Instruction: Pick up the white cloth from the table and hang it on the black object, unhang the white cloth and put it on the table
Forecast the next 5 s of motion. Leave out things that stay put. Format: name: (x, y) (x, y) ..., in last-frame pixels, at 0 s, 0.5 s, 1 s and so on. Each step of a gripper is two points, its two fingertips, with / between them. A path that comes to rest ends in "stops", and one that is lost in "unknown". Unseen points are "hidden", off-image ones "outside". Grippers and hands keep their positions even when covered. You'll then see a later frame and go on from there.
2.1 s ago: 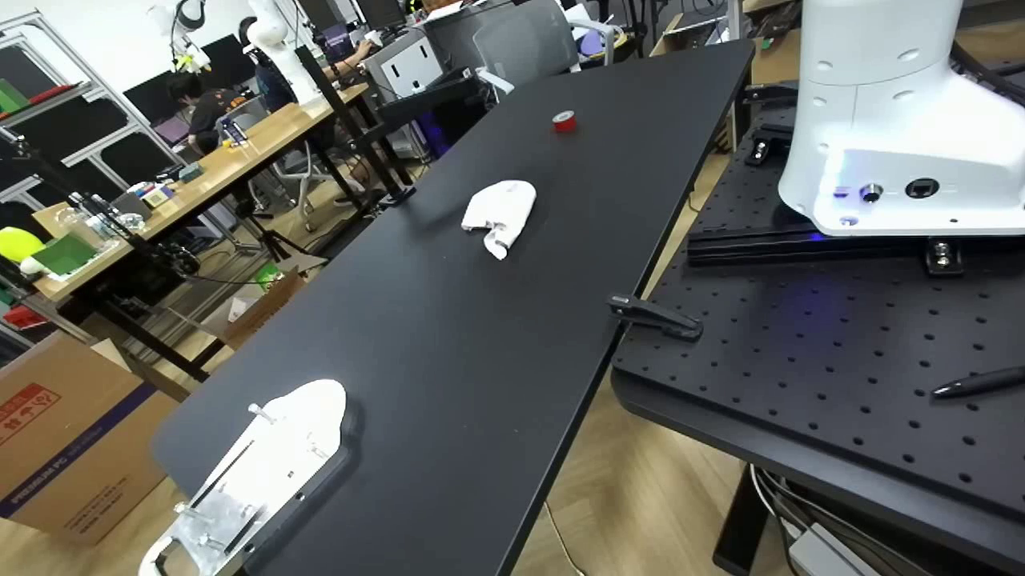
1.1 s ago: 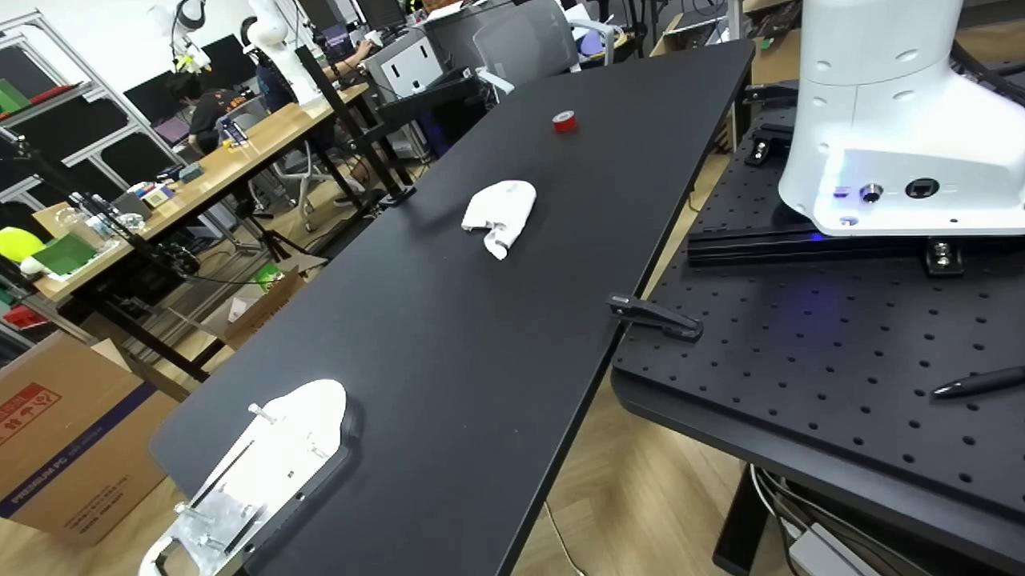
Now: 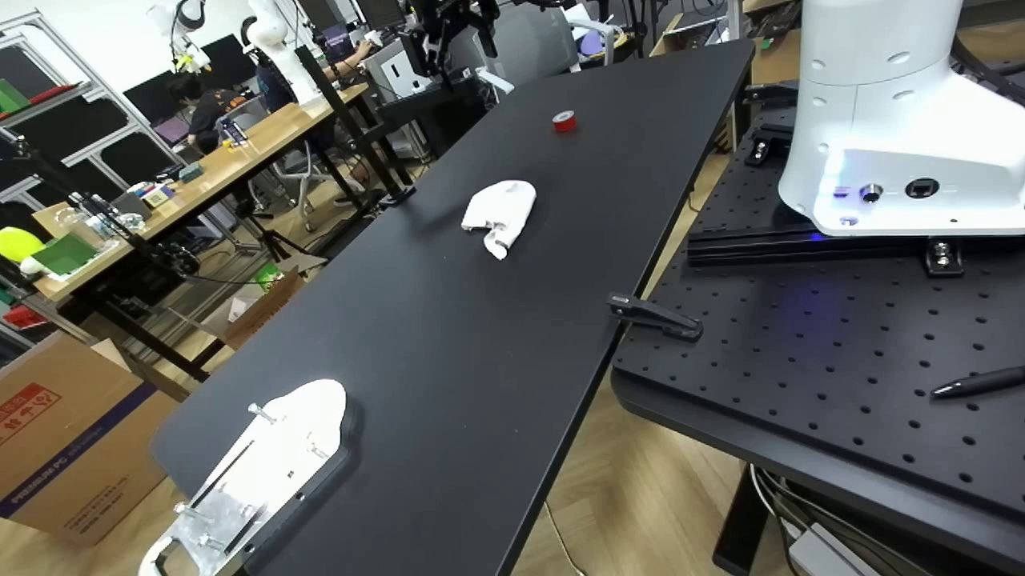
white cloth: (500, 213) (500, 213) (500, 213) (500, 213) (500, 213) (500, 213) (500, 214) (500, 214) (497, 217) (466, 164) (430, 101)
robot gripper: (448, 91)/(492, 54) (477, 136)/(519, 97) (477, 179)/(519, 142) (467, 191)/(508, 154) (470, 203)/(515, 173) (484, 208)/(520, 188) (494, 205)/(508, 197) (498, 202)/(503, 198) (488, 197)/(493, 194) outside outside

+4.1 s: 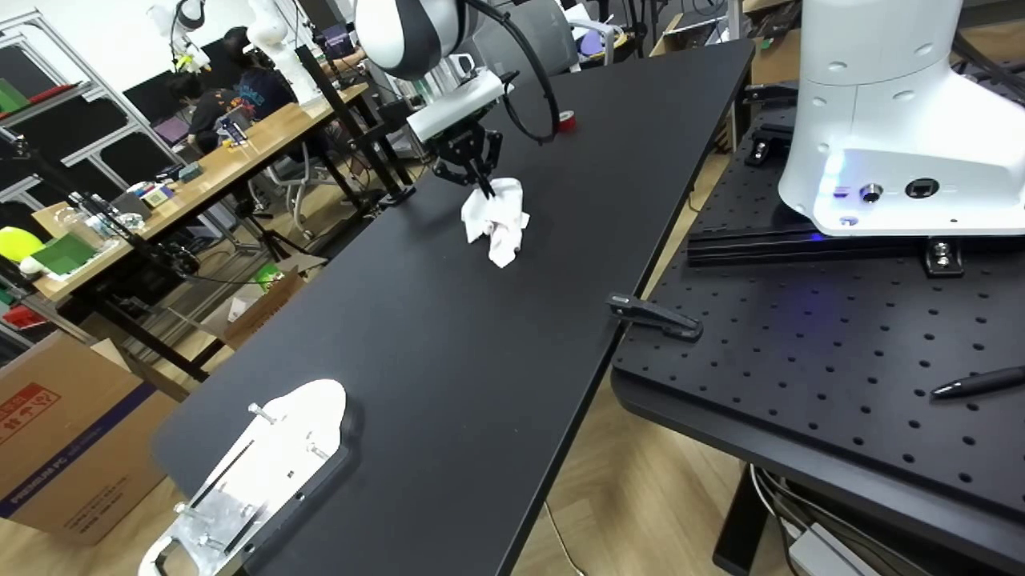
white cloth: (497, 218) (461, 155) (426, 93) (403, 44) (431, 47) (459, 49) (470, 54) (456, 61) (464, 85) (469, 96) (472, 101)
robot gripper: (487, 197)/(492, 194) outside outside outside outside outside outside (432, 24)/(439, 21) (440, 46)/(446, 42) (443, 66)/(452, 60) (443, 83)/(457, 73)

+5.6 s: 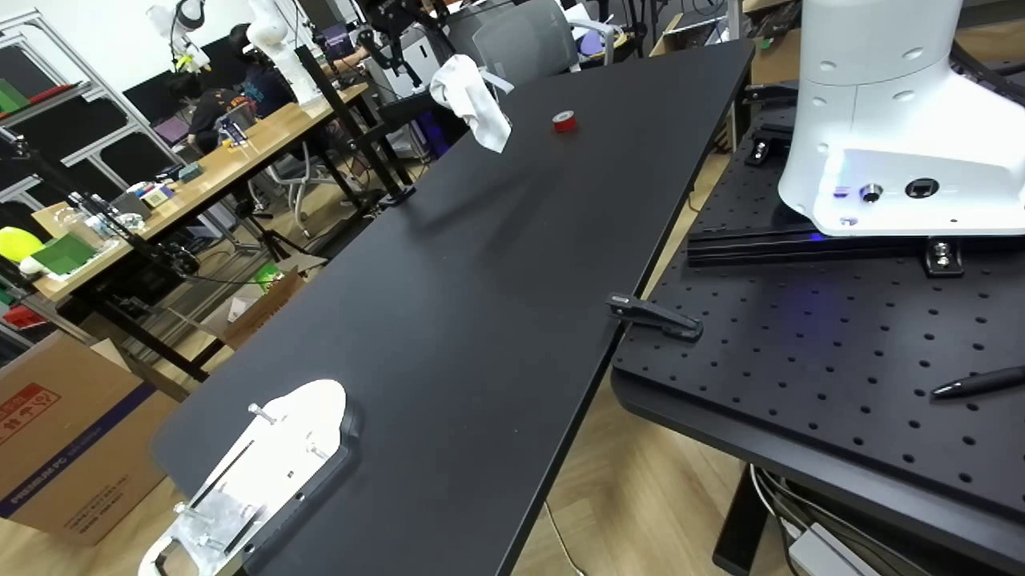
robot gripper: (418, 85)/(452, 50) (406, 70)/(447, 27) (404, 69)/(447, 26) (406, 67)/(446, 25) (415, 58)/(443, 20) (420, 61)/(444, 23) (424, 86)/(452, 48) (436, 80)/(459, 57) (455, 65)/(470, 53) (465, 59)/(482, 43) (455, 64)/(480, 39)

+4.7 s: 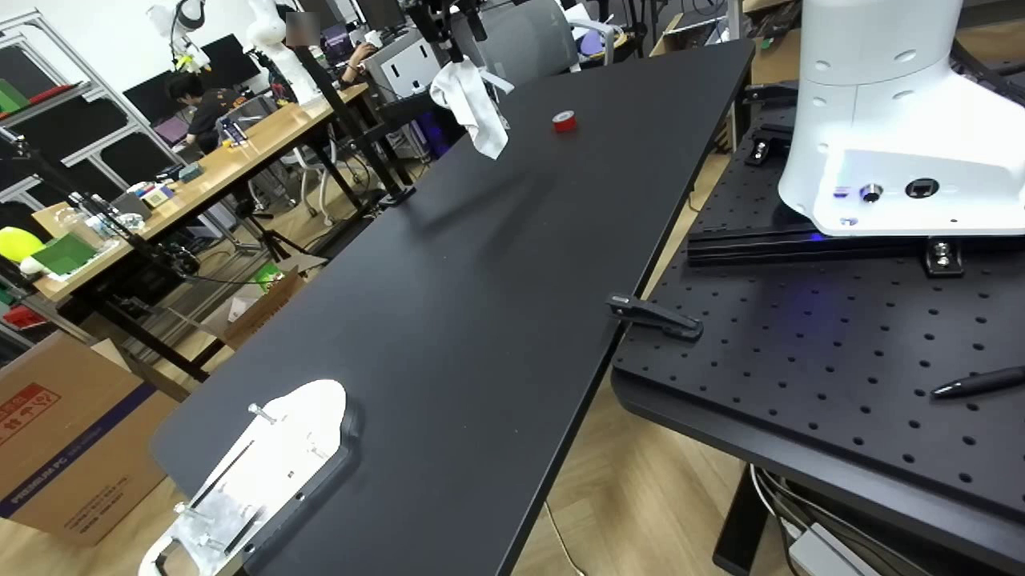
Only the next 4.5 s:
white cloth: (471, 104) (471, 104) (472, 107) (463, 103) (455, 89) (445, 46) (482, 23) (517, 53) (533, 78) (549, 125)
robot gripper: (458, 61)/(482, 38) (452, 67)/(479, 40) (458, 80)/(477, 64) (455, 72)/(462, 68) (444, 55)/(450, 51) (431, 5)/(437, 2) outside (512, 19)/(519, 18) (519, 41)/(526, 38) (514, 62)/(536, 48)

